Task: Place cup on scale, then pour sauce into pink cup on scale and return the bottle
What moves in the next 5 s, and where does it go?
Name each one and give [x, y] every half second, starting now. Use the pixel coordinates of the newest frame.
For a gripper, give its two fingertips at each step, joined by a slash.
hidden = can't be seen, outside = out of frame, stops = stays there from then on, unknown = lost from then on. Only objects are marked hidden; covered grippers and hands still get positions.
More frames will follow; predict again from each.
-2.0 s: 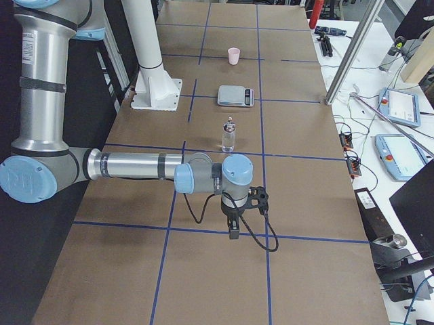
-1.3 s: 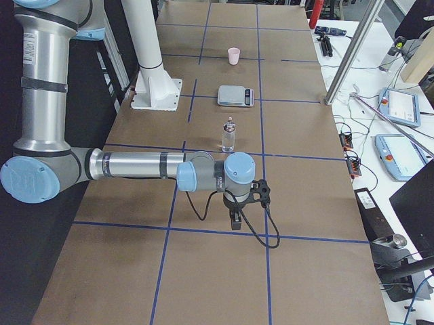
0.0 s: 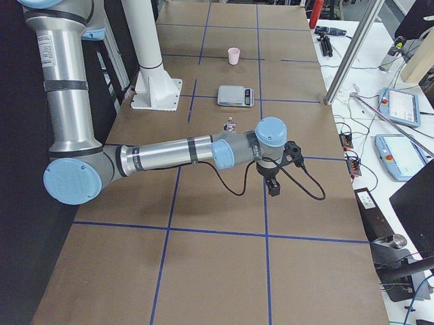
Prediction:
pink cup: [233, 56] [233, 56] [233, 56] [233, 56] [233, 56] [233, 56] [234, 55] [235, 58] [235, 68] [236, 76] [236, 82]
robot's left gripper: outside [251, 7]/[244, 8] [243, 28]/[239, 30] [238, 39]/[237, 43] [232, 48]/[232, 51] [231, 50]/[231, 53] [231, 52]/[231, 52] [234, 50]/[234, 50] [234, 58]/[234, 58] [233, 72]/[233, 72] [234, 76]/[234, 76]

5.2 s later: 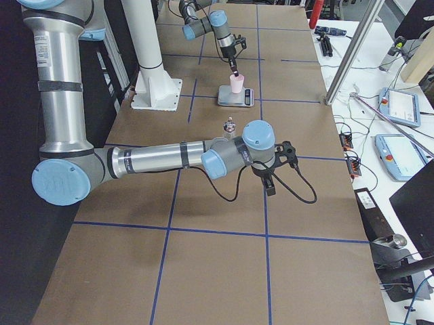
robot's left gripper: [233, 77]/[233, 77] [232, 79]/[232, 80] [231, 77]/[232, 81] [232, 62]/[230, 69] [243, 32]/[237, 38] [255, 5]/[249, 12] outside outside outside stops
robot's right gripper: [262, 170]/[269, 191] [262, 170]/[269, 191] [261, 170]/[269, 191] [260, 165]/[267, 186] [257, 149]/[262, 171] [248, 125]/[251, 144] [235, 104]/[235, 122] [220, 103]/[218, 119] [213, 109]/[211, 124] [215, 120]/[213, 134] [221, 129]/[220, 143]

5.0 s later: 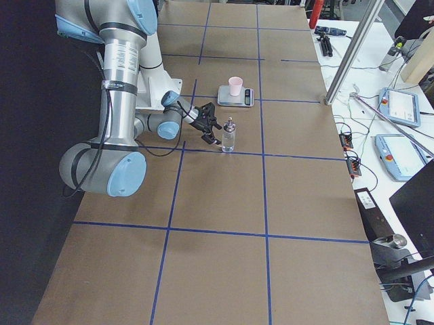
clear sauce bottle: [229, 137] [229, 137] [229, 137] [229, 137] [229, 137] [230, 136] [231, 134] [234, 130] [241, 122] [248, 116] [249, 109]
robot's right gripper: [221, 130]/[220, 143] [222, 133]/[221, 146] [225, 131]/[224, 144] [229, 134]/[228, 147] [231, 134]/[230, 147] [232, 132]/[231, 145] [233, 131]/[233, 142] [237, 125]/[237, 135] [245, 119]/[247, 127] [251, 113]/[255, 119] [252, 106]/[256, 111]

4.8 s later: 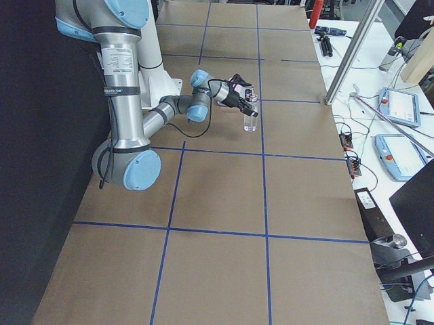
clear sauce bottle: [251, 112] [247, 105] [244, 100] [245, 98] [246, 97] [247, 96] [249, 94] [250, 93] [250, 92] stops
robot's right gripper: [252, 109]/[257, 115] [249, 103]/[253, 105] [244, 101]/[247, 99] [243, 100]/[247, 96] [247, 96]/[250, 90] [249, 98]/[252, 91] [251, 96]/[253, 88] [253, 94]/[254, 85] stops

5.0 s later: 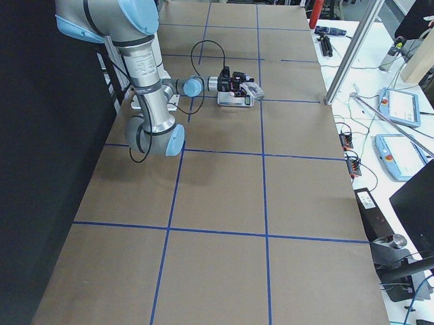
clear sauce bottle: [251, 89] [251, 89] [251, 89] [251, 89] [250, 88] [247, 92] [241, 87] [234, 79] [231, 83] [231, 99] [231, 115]
robot's right gripper: [254, 91]/[255, 81] [255, 90]/[254, 80] [255, 90]/[254, 80] [255, 90]/[254, 80] [254, 90]/[254, 80] [250, 92]/[250, 83] [243, 90]/[245, 84] [235, 80]/[239, 79] [230, 73]/[233, 78] [232, 92]/[235, 100] [234, 112]/[236, 121]

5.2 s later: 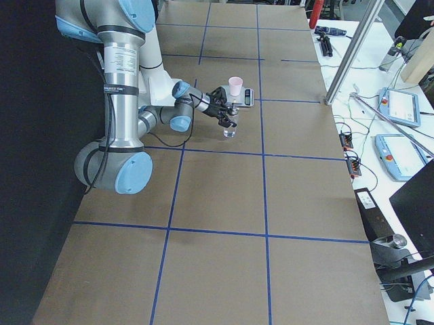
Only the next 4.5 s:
clear sauce bottle: [231, 121] [231, 129] [231, 134] stops
robot's right gripper: [234, 117]/[236, 126] [234, 127]/[236, 136] [234, 131]/[235, 139] [234, 130]/[235, 139] [234, 129]/[235, 138] [233, 127]/[235, 139] [230, 128]/[232, 141] [220, 132]/[222, 144] [212, 133]/[215, 145] [214, 143]/[219, 155]

